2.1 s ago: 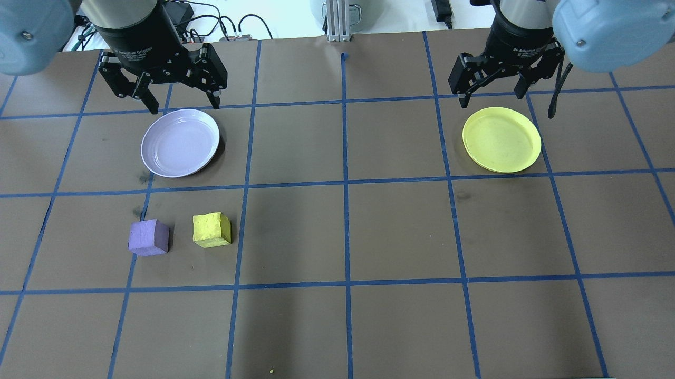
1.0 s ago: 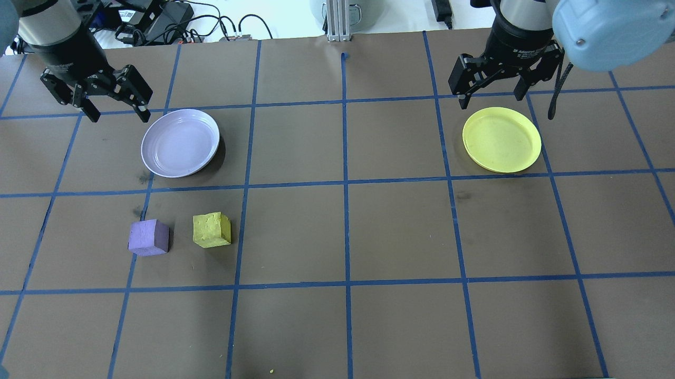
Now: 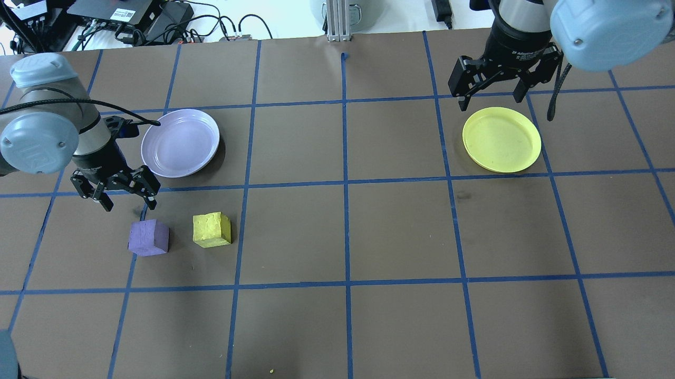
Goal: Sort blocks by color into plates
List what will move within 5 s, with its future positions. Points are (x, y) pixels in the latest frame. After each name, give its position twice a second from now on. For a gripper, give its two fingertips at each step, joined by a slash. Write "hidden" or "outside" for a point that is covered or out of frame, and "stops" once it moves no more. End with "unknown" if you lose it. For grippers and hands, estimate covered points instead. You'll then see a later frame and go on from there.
purple foam block: (149, 238) (149, 238) (149, 238) (149, 238) (149, 238) (151, 239) (144, 239) (128, 200) (143, 158) (163, 136) (178, 133)
robot's left gripper: (110, 209)/(151, 208) (120, 214)/(160, 211) (123, 223)/(162, 220) (124, 232)/(162, 228) (133, 238)/(164, 235) (151, 239)/(151, 239) (146, 237)/(146, 237) (130, 203)/(130, 203) (152, 141)/(152, 141) (148, 129)/(179, 132) (152, 126)/(187, 125)

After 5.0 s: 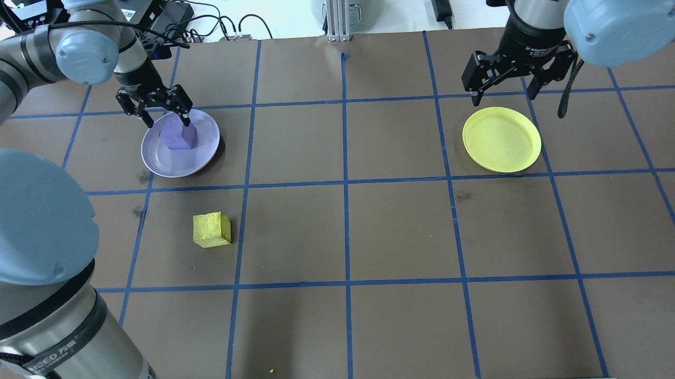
yellow foam block: (212, 230) (212, 230) (212, 230) (212, 230) (212, 229) (217, 227) (272, 225) (323, 229) (363, 233) (370, 224) (370, 223)
robot's left gripper: (152, 125)/(187, 124) (151, 124)/(192, 118) (176, 193)/(216, 183) (189, 230)/(227, 220) (208, 238)/(220, 235) (216, 233)/(216, 233) (270, 232)/(270, 232) (335, 238)/(335, 238) (354, 242)/(380, 236) (352, 234)/(393, 225) (343, 215)/(384, 209)

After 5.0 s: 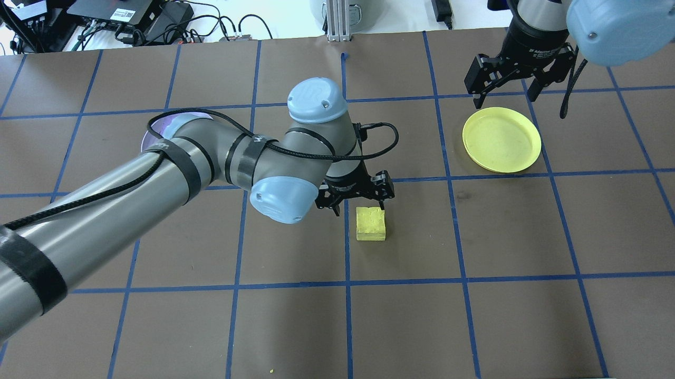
yellow foam block: (370, 223) (370, 223) (370, 223) (370, 223) (370, 223) (370, 223) (370, 223) (370, 223) (372, 214) (402, 170) (474, 130)
robot's left gripper: (341, 214)/(383, 208) (259, 173)/(300, 170) (177, 119)/(227, 119) (155, 102)/(210, 104) (142, 88)/(200, 90) (145, 82)/(202, 84) (139, 78)/(198, 79) (129, 79)/(191, 80) (127, 78)/(190, 80) (127, 84)/(190, 85) (127, 85)/(190, 86)
robot's right gripper: (478, 105)/(528, 99) (461, 111)/(510, 107) (412, 156)/(461, 158) (383, 199)/(428, 199) (359, 215)/(401, 213) (355, 221)/(396, 218) (350, 224)/(390, 223) (370, 228)/(372, 228) (370, 219)/(370, 219) (401, 169)/(401, 169) (479, 128)/(479, 128)

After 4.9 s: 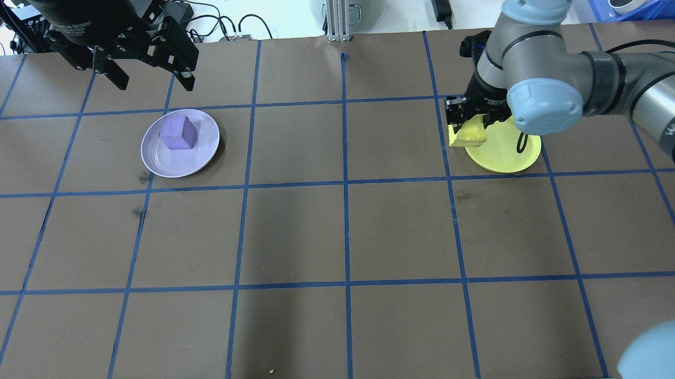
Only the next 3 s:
yellow foam block: (467, 131) (501, 125) stops
robot's right gripper: (468, 131)/(468, 131) (497, 127)/(504, 126) (483, 133)/(521, 125) (489, 115)/(529, 106) (502, 103)/(550, 96) (489, 116)/(545, 113) (472, 118)/(529, 111)

